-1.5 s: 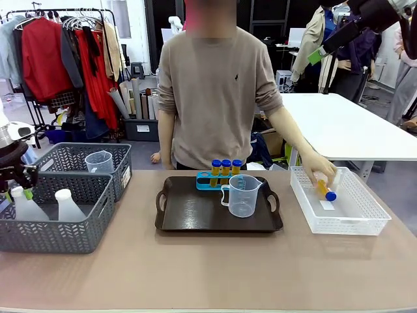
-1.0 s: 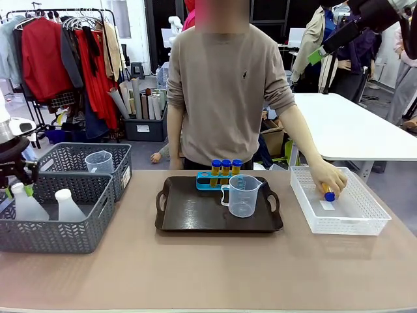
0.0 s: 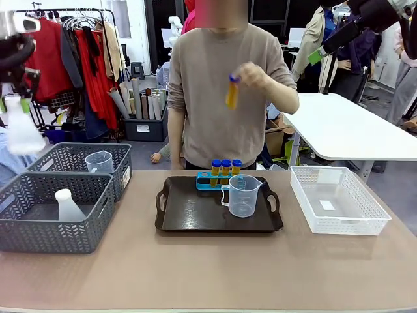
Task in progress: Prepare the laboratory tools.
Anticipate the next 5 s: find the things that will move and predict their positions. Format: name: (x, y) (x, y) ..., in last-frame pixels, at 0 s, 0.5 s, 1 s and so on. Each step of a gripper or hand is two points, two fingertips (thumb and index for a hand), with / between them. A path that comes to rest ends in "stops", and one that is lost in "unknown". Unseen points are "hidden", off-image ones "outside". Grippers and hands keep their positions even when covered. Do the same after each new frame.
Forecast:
white conical flask: (23, 128) (24, 105) (25, 81) (32, 70) (90, 83) (120, 93) (133, 101) (131, 105) (121, 104) (120, 104) (138, 115)
orange test tube with blue cap: (233, 91) hidden hidden hidden (206, 18) (205, 52) (203, 109) (202, 156) (204, 166) (205, 173) (205, 173)
left gripper with green fingertips: (4, 111)/(25, 110) (4, 86)/(26, 87) (4, 62)/(27, 63) (10, 52)/(34, 53) (71, 66)/(92, 67) (103, 76)/(122, 77) (116, 84)/(134, 85) (115, 87)/(133, 88) (104, 86)/(122, 87) (103, 87)/(121, 88) (123, 97)/(140, 99)
human hand on the right: (234, 78)/(239, 76) outside outside outside (210, 5)/(209, 1) (208, 40)/(207, 37) (206, 100)/(203, 98) (203, 147)/(201, 146) (204, 154)/(203, 157) (203, 160)/(206, 164) (224, 164)/(228, 170)
human hand on the left: (182, 172)/(179, 181) (181, 173)/(177, 181) (180, 174)/(176, 182) (179, 174)/(175, 183) (178, 174)/(174, 183) (178, 174)/(174, 183) (179, 175)/(175, 183) (179, 175)/(175, 183) (178, 175)/(174, 183) (175, 175)/(171, 184) (173, 175)/(170, 183)

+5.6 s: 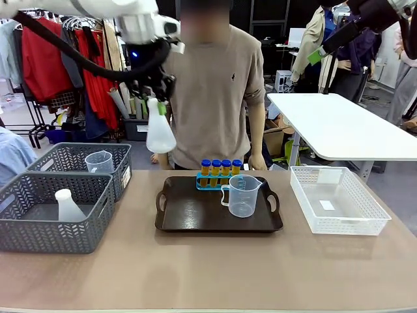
white conical flask: (160, 128) (178, 147) (184, 151) (187, 157) (195, 172) (198, 186) (195, 195) stops
left gripper with green fingertips: (147, 110)/(162, 113) (169, 130)/(183, 133) (175, 136)/(189, 139) (178, 142)/(192, 146) (187, 157)/(200, 161) (191, 171)/(202, 175) (187, 179)/(199, 184) (186, 181)/(198, 185) (181, 177)/(201, 183) (177, 174)/(204, 181) (177, 172)/(204, 180)

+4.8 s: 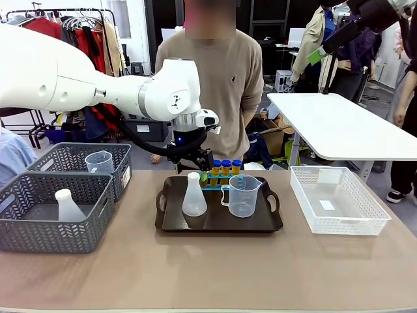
left gripper with green fingertips: (177, 172)/(204, 179) (178, 173)/(205, 180) (180, 164)/(208, 169) (175, 124)/(201, 126) (161, 97)/(183, 97) (156, 78)/(172, 78) (156, 80)/(174, 81) (138, 60)/(153, 61) (139, 57)/(153, 59) (141, 54)/(153, 56) (141, 53)/(153, 55)

